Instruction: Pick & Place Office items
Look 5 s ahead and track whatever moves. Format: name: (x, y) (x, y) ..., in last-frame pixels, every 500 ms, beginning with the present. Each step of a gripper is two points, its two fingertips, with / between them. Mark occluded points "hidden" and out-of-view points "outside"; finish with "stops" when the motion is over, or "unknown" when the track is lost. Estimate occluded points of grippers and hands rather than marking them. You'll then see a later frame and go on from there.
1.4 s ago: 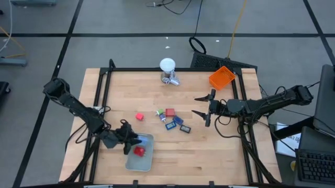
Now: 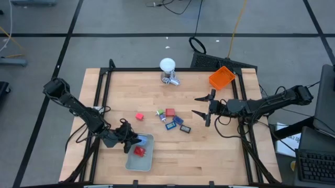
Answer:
robot's left gripper: (141, 137)/(141, 141) (141, 137)/(141, 140) (141, 135)/(142, 142) (146, 140)/(144, 148) (143, 135)/(138, 145) (141, 121)/(137, 132) (141, 119)/(138, 130) (141, 118)/(139, 130) (141, 109)/(141, 121) (137, 102)/(138, 112) (138, 99)/(140, 109)
robot's right gripper: (193, 108)/(195, 98) (193, 108)/(195, 98) (193, 108)/(195, 98) (193, 108)/(195, 98) (193, 108)/(195, 98) (185, 116)/(186, 106) (180, 118)/(181, 109) (176, 117)/(177, 107) (171, 117)/(173, 108) (173, 116)/(174, 106) (180, 126)/(181, 116)

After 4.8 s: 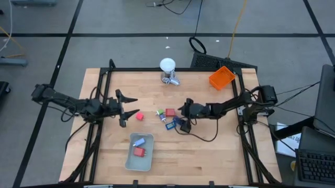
black rectangular stamp: (185, 129) (185, 129) (185, 129) (185, 129) (185, 129) (186, 127) (187, 123) (190, 116) (192, 110) (198, 100) (205, 88)
robot's left gripper: (138, 100)/(140, 109) (138, 97)/(140, 107) (138, 97)/(140, 107) (138, 97)/(140, 107) (138, 98)/(140, 107) (138, 97)/(140, 107) (138, 101)/(139, 110) (134, 102)/(134, 110) (133, 106)/(132, 115) (133, 108)/(132, 116) (134, 108)/(133, 118)
robot's right gripper: (176, 119)/(177, 110) (185, 132)/(186, 122) (185, 133)/(187, 124) (185, 132)/(187, 125) (186, 131)/(187, 126) (187, 129)/(188, 123) (187, 126)/(188, 120) (189, 123)/(190, 117) (192, 115)/(193, 109) (197, 99)/(200, 94) (205, 84)/(208, 81)

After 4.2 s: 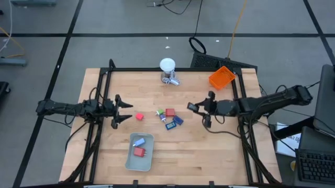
black rectangular stamp: (193, 107) (201, 95) (208, 84) (216, 78) (219, 80) (219, 81) (217, 81) stops
robot's right gripper: (194, 109)/(196, 103) (200, 93)/(203, 89) (208, 81)/(212, 78) (215, 80)/(220, 78) (219, 81)/(223, 79) (219, 81)/(224, 80) (218, 81)/(224, 79) (212, 80)/(217, 78) (203, 84)/(207, 81) (197, 95)/(200, 91) (195, 109)/(196, 103)

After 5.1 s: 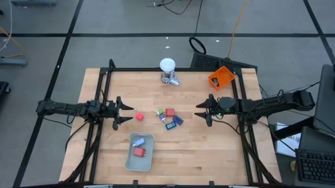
robot's right gripper: (195, 111)/(196, 105) (196, 121)/(196, 114) (197, 127)/(196, 120) (192, 124)/(192, 116) (183, 125)/(184, 115) (179, 122)/(181, 113) (178, 123)/(180, 115) (178, 123)/(180, 115) (178, 122)/(180, 116) stops

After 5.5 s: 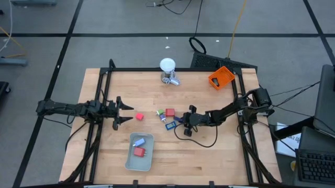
dark blue rectangular stamp: (178, 120) (178, 120) (179, 119) (182, 117) (188, 115) (195, 114) (200, 113) (201, 108) (203, 101) (206, 95) (209, 91)
robot's right gripper: (179, 120)/(179, 118) (179, 120)/(179, 118) (178, 120)/(179, 119) (183, 118)/(183, 116) (189, 116)/(190, 114) (195, 115)/(196, 114) (201, 114)/(201, 113) (202, 109)/(202, 107) (203, 103)/(204, 102) (207, 96)/(208, 94) (209, 93)/(210, 92)

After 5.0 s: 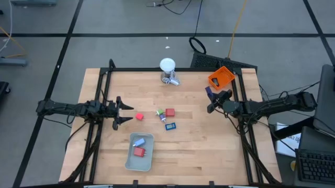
dark blue rectangular stamp: (209, 91) (213, 89) (218, 86) (222, 81) (224, 74) (223, 72) (221, 75) (220, 76) (220, 77) (220, 77) hidden
robot's right gripper: (209, 93)/(210, 92) (214, 86)/(216, 85) (219, 85)/(221, 85) (218, 82)/(220, 82) (224, 71)/(226, 71) (222, 74)/(224, 74) (220, 77)/(221, 77) (219, 79)/(221, 78) (219, 79)/(221, 78) (218, 79)/(221, 78) (210, 77)/(212, 76)

